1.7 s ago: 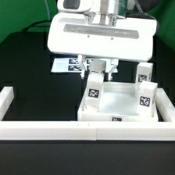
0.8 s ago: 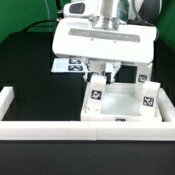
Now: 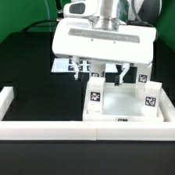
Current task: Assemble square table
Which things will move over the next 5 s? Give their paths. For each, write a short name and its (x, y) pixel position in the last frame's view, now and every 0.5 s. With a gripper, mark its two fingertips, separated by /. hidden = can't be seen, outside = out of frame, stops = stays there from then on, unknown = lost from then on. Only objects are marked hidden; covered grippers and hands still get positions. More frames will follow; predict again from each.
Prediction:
gripper: (83, 80)/(115, 84) (79, 69)/(112, 73) (82, 74)/(115, 77) (83, 78)/(116, 80) (79, 85)/(111, 87) (88, 85)/(102, 87) (89, 85)/(102, 87) (90, 85)/(99, 88) (93, 85)/(98, 89) (88, 83)/(107, 91) (84, 85)/(114, 90)

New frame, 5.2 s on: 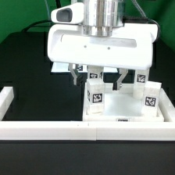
white square tabletop: (122, 104) (122, 104) (121, 104) (119, 105) stops
white tagged table leg: (96, 97) (96, 97) (95, 97) (94, 97) (93, 98) (91, 97) stops
white tagged table leg: (151, 100) (151, 100) (151, 100) (148, 101) (148, 102) (147, 102) stops
gripper: (82, 85)/(113, 89) (78, 86)/(110, 88) (79, 87)/(108, 87) (87, 87)/(101, 87) (87, 86)/(101, 87) (88, 86)/(100, 89) (89, 86)/(96, 90) (92, 85)/(98, 91) (88, 84)/(103, 93) (81, 85)/(108, 91) (77, 86)/(109, 90)

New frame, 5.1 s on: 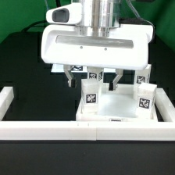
white square tabletop: (118, 105) (118, 105) (114, 105) (115, 104) (119, 104) (123, 105) (122, 105) stops
white tagged table leg: (90, 97) (90, 97) (89, 98) (89, 98) (93, 98) (96, 98) (95, 98) (95, 98) (95, 98) (95, 98) (94, 98)
white tagged table leg: (95, 80) (95, 80) (90, 80) (90, 81) (92, 80) (97, 80) stops
white tagged table leg: (142, 82) (142, 82) (137, 82) (136, 81) (138, 80) (143, 82) (146, 82) stops
white tagged table leg: (146, 101) (146, 101) (143, 101) (145, 100) (150, 99) (153, 101) (151, 101) (151, 101) (151, 101) (151, 101) (150, 101)
gripper: (77, 87)/(109, 89) (73, 88)/(104, 88) (82, 87)/(96, 88) (82, 87)/(96, 89) (87, 86)/(98, 90) (93, 86)/(97, 90) (93, 85)/(99, 91) (85, 85)/(106, 92) (82, 86)/(111, 91) (79, 87)/(111, 90) (83, 88)/(104, 89)

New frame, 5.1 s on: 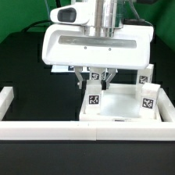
white tagged table leg: (94, 98) (93, 98) (94, 98) (97, 98) (99, 98) (99, 98) (98, 98) (98, 98) (98, 98) (98, 98) (96, 98)
white tagged table leg: (97, 80) (95, 80) (94, 80) (93, 80) (94, 81) (94, 80) (94, 80) (94, 80) (94, 80) (94, 80) (96, 80)
white tagged table leg: (144, 82) (142, 82) (140, 81) (139, 80) (140, 79) (140, 79) (140, 80) (140, 80) (140, 80) (140, 80) (142, 81)
white tagged table leg: (149, 101) (150, 101) (151, 99) (152, 98) (154, 97) (154, 98) (153, 98) (153, 98) (153, 98) (152, 98) (152, 100)
gripper: (84, 88)/(104, 89) (86, 88)/(101, 89) (88, 87)/(101, 90) (90, 87)/(99, 90) (97, 86)/(101, 90) (95, 85)/(104, 91) (90, 85)/(114, 92) (85, 87)/(117, 91) (83, 88)/(115, 89) (90, 88)/(106, 89) (90, 88)/(105, 89)

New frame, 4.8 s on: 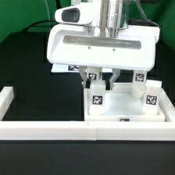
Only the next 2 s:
white tagged table leg: (97, 98) (95, 98) (93, 97) stops
white tagged table leg: (94, 80) (99, 80) stops
white tagged table leg: (139, 80) (146, 82) stops
white tagged table leg: (152, 98) (151, 102) (149, 101) (147, 101) (147, 101)
gripper: (91, 88)/(105, 89) (89, 87)/(103, 90) (88, 85)/(100, 89) (85, 84)/(100, 90) (88, 70)/(112, 78)

